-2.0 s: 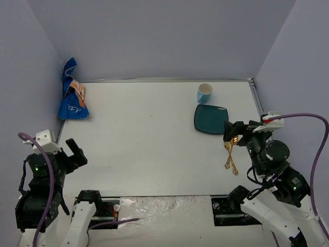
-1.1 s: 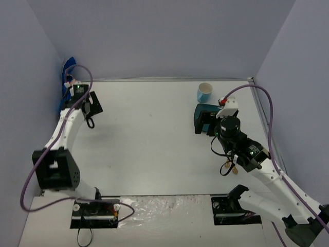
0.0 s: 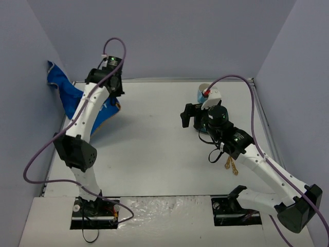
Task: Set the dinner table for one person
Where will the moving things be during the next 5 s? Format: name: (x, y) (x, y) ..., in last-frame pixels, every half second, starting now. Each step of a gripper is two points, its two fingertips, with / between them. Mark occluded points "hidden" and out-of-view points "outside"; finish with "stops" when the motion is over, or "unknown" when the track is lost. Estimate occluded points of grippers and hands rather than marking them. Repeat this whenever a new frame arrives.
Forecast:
blue Mickey placemat: (85, 102) (131, 141) (131, 141) (131, 141) (131, 141) (131, 141) (130, 142) stops
left gripper: (114, 95)/(117, 95) (153, 104)/(172, 104) (99, 104)/(115, 100) (89, 119)/(100, 113) (91, 122)/(99, 118) (92, 125)/(97, 123) (91, 124)/(94, 122) (86, 112)/(90, 110) (87, 118)/(91, 117) (88, 123)/(91, 122) (86, 115)/(89, 114)
right gripper: (182, 114)/(201, 114) (186, 120)/(205, 118) (172, 125)/(189, 123) (171, 133)/(186, 130) (173, 133)/(188, 131) (175, 134)/(189, 132) (174, 135)/(189, 133) (172, 138)/(185, 135) (170, 139)/(182, 136) (171, 139)/(180, 137) (171, 139)/(179, 137)

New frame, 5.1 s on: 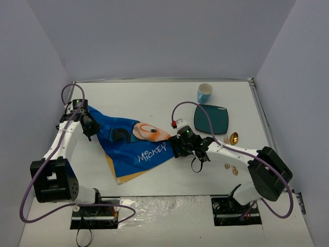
blue Mickey placemat: (129, 144) (127, 139) (119, 128) (90, 131) (93, 128) (102, 107) (93, 126) (109, 136) (129, 131) (130, 130) (131, 129)
left gripper: (85, 112)/(88, 111) (76, 102)/(79, 101) (51, 89)/(53, 87) (27, 94)/(30, 92) (34, 74)/(36, 72) (33, 71)/(36, 70) (37, 79)/(40, 77) (75, 79)/(78, 78) (103, 84)/(105, 83) (104, 81)/(110, 79) (92, 68)/(109, 65)
right gripper: (171, 139)/(178, 137) (176, 137)/(178, 136) (181, 133)/(182, 131) (173, 146)/(174, 144) (172, 132)/(173, 130) (176, 125)/(177, 123) (168, 136)/(169, 133) (168, 136)/(170, 134) (181, 126)/(183, 125) (182, 120)/(187, 119) (180, 106)/(194, 105)

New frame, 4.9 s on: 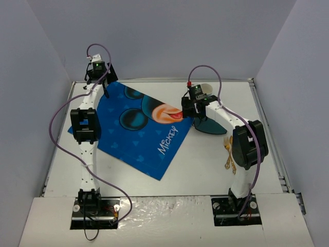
left gripper: (93, 66)/(110, 63) (87, 79)/(102, 75) (87, 107)/(99, 101) (84, 108)/(95, 103) (81, 109)/(93, 104) (72, 94)/(88, 89) (74, 104)/(91, 99) (91, 121)/(108, 119) (95, 121)/(112, 120) stops
right gripper: (184, 104)/(198, 103) (157, 118)/(171, 113) (150, 134)/(163, 128) (147, 141)/(159, 135) (145, 147)/(158, 142) (158, 123)/(176, 121) (196, 127)/(209, 113) (202, 130)/(220, 123) (211, 126)/(228, 125) (215, 122)/(226, 124) (218, 126)/(223, 128)

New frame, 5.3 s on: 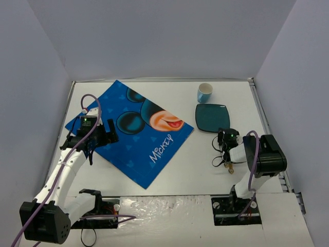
dark teal square plate: (212, 118) (221, 123) (218, 123) (184, 118) (151, 119) (133, 125) (130, 128) stops
left gripper: (94, 121)/(110, 119) (94, 122)/(110, 120) (94, 122)/(110, 120) (89, 115)/(106, 112) (83, 111)/(100, 107) (80, 112)/(97, 108) (80, 113)/(97, 109) (81, 114)/(98, 111) stops
right gripper: (220, 129)/(222, 130) (229, 132)/(230, 133) (228, 130)/(229, 133) (197, 123)/(199, 126) (166, 121)/(167, 123) (147, 125)/(149, 127) (143, 129)/(144, 131) (142, 129)/(143, 132) (140, 128)/(144, 133) (138, 126)/(146, 133) (138, 125)/(147, 132)

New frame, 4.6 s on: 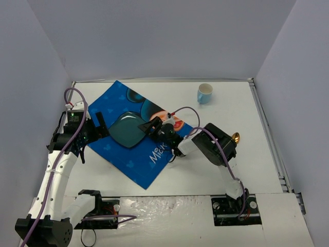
light blue mug: (205, 93) (205, 93) (205, 93) (205, 93) hidden hidden (205, 93) (207, 94) (199, 101) (182, 113) (175, 120)
left gripper: (81, 115)/(98, 112) (81, 116)/(98, 113) (81, 116)/(98, 113) (81, 116)/(98, 113) (82, 119)/(99, 116) (85, 123)/(102, 120) stops
right gripper: (138, 126)/(146, 133) (138, 125)/(147, 132) (138, 122)/(148, 130) (140, 122)/(153, 127) (177, 103)/(201, 105) (191, 96)/(215, 97) (198, 97)/(211, 99) (203, 98)/(209, 99) (198, 105)/(203, 105) (183, 117)/(187, 116) (177, 124)/(181, 123)

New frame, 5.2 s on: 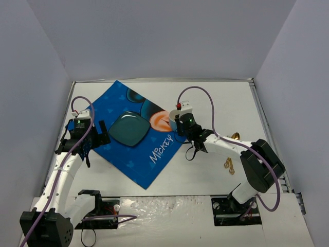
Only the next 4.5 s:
right gripper: (177, 126)/(182, 125) (175, 123)/(199, 118) (209, 127)/(238, 126) (220, 135)/(241, 149) (223, 138)/(242, 152) (223, 141)/(238, 152) (218, 144)/(232, 154) (216, 142)/(231, 151) (216, 139)/(233, 146) (216, 137)/(235, 142)

